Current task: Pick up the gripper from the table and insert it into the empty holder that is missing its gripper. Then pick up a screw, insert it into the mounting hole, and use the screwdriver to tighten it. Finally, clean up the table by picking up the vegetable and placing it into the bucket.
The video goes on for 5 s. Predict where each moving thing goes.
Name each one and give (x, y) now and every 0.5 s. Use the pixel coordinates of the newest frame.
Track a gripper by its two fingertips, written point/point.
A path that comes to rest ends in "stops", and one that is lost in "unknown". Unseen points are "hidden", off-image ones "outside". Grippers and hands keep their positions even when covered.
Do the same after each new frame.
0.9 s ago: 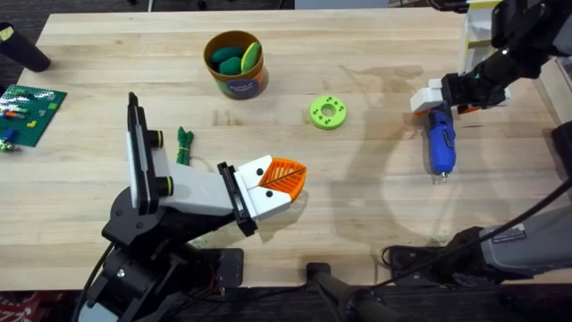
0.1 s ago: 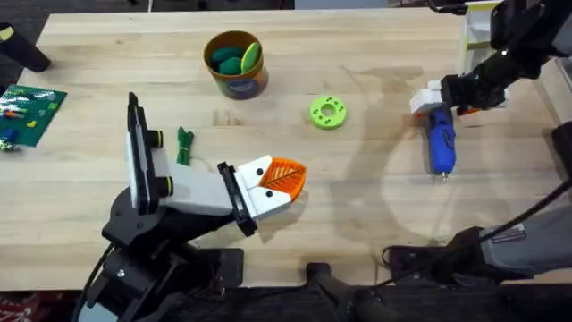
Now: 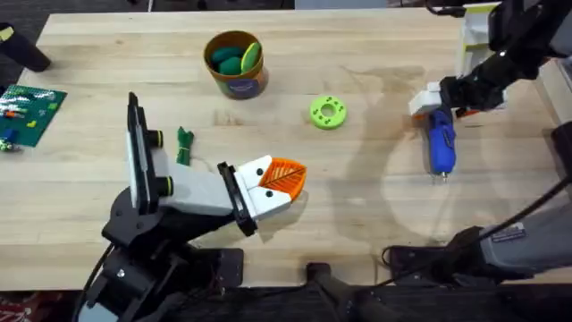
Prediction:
blue electric screwdriver: (441, 136) (441, 136) (442, 136) (453, 115) (459, 82) (436, 28) (330, 12) (264, 38) (260, 42) (257, 50) (246, 65)
robot's right gripper: (421, 117)/(459, 114) (427, 122)/(446, 121) (438, 123)/(438, 123) (449, 112)/(449, 112) (458, 63)/(458, 62) outside outside outside outside (194, 28)/(194, 28) (195, 53)/(195, 53)

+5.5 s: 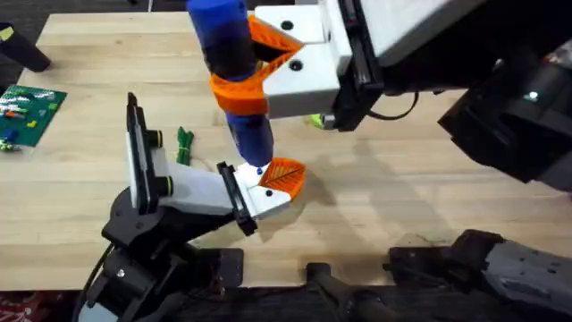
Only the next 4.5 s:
blue electric screwdriver: (235, 80) (235, 80) (232, 84) (231, 85) (230, 86) (226, 90) stops
robot's right gripper: (207, 59)/(207, 59) (207, 60)/(207, 60) (203, 69)/(203, 69) (203, 69)/(203, 69) (202, 69)/(202, 69) (198, 75)/(198, 75) (200, 79)/(200, 78) (200, 78)/(200, 78) (202, 80)/(202, 80) (183, 1)/(183, 1)

